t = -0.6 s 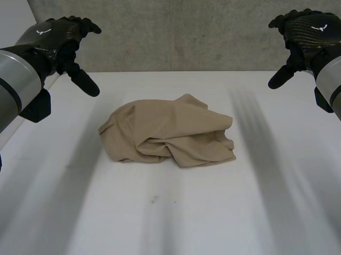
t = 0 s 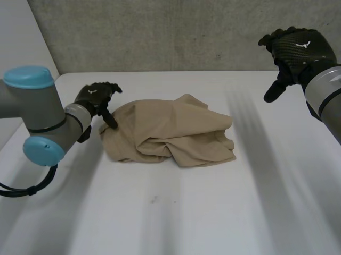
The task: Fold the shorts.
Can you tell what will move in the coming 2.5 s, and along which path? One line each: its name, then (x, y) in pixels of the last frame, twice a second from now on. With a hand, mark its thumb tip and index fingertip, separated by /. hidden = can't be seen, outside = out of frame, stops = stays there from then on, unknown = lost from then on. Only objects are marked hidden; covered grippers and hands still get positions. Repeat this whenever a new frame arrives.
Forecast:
tan shorts: (167, 132) (165, 138) (163, 144) (166, 148) (174, 149) (174, 149)
left black-gloved robot hand: (115, 126)/(120, 91) (153, 134)/(161, 109) (192, 141)/(201, 126) (202, 143)/(215, 117) (159, 164)/(174, 120) (124, 203)/(134, 166)
right black-gloved robot hand: (267, 99)/(259, 44) (269, 99)/(261, 44) (271, 99)/(262, 44) (272, 110)/(255, 58) (262, 154)/(237, 110) (247, 196)/(226, 157)

